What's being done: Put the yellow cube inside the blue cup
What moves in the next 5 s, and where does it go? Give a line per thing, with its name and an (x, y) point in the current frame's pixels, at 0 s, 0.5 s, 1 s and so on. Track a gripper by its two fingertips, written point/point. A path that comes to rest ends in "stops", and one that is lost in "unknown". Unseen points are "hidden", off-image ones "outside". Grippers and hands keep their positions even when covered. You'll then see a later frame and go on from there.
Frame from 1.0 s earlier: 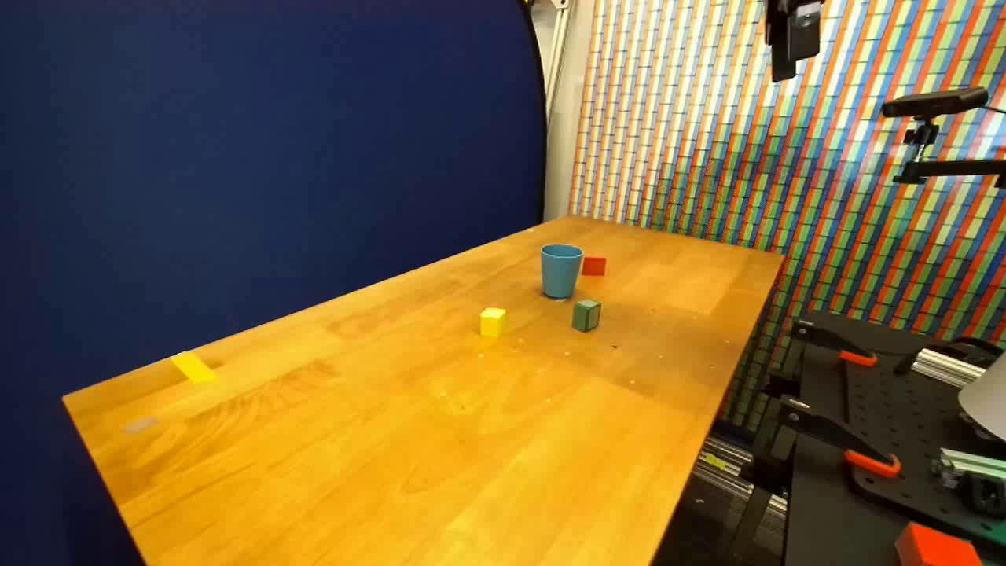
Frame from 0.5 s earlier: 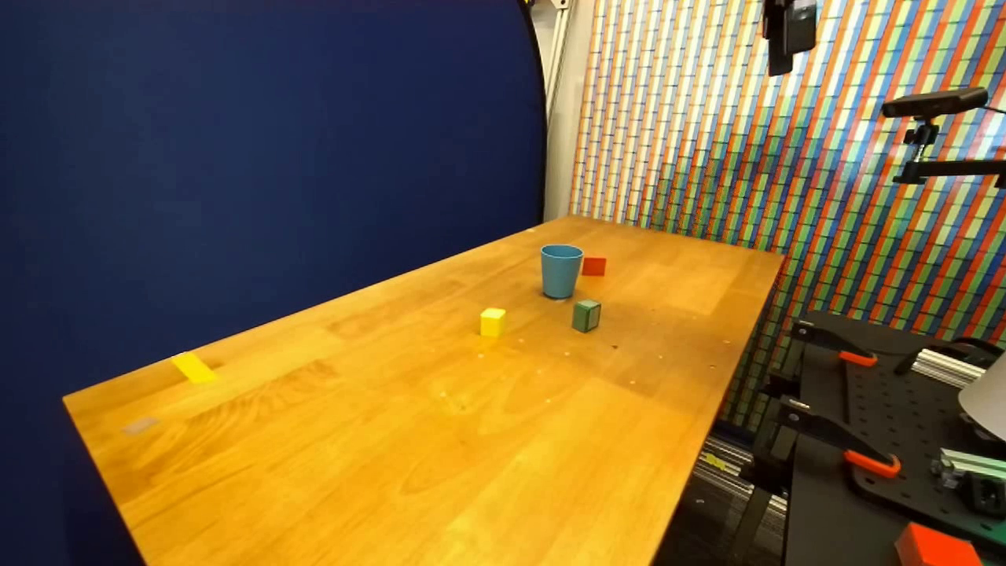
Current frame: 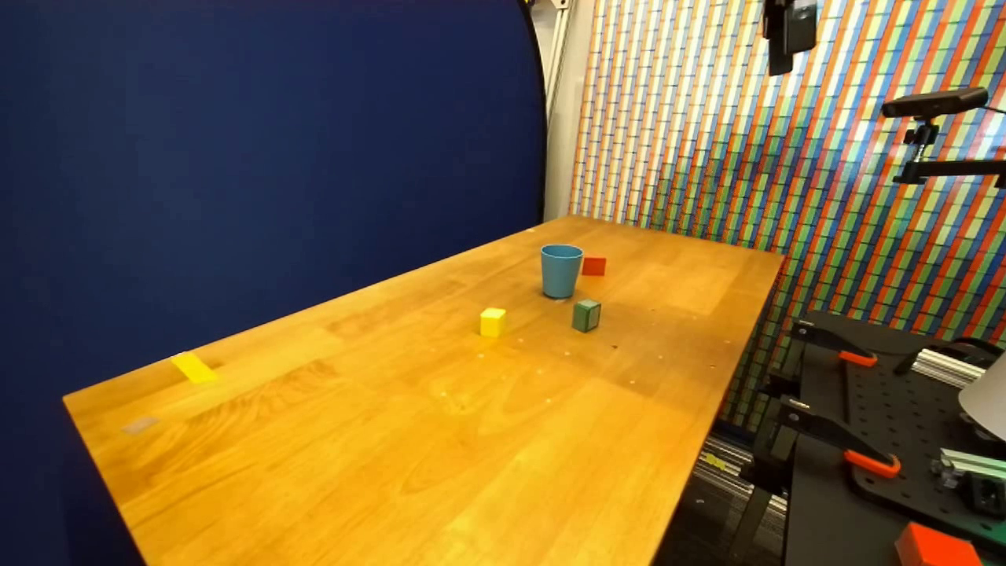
yellow cube: (494, 322) (494, 322) (494, 322) (494, 322) (494, 322) (494, 322) (495, 321) (498, 286) (523, 229) (561, 218) (577, 236)
gripper: (779, 74)/(798, 55) (776, 77)/(794, 59) (662, 163)/(657, 161) (579, 239)/(569, 254) (520, 273)/(508, 292) (496, 292)/(485, 310) (505, 317)/(498, 329) (504, 305)/(500, 311) (533, 223)/(525, 225) (578, 225)/(569, 226) (590, 243)/(574, 245)

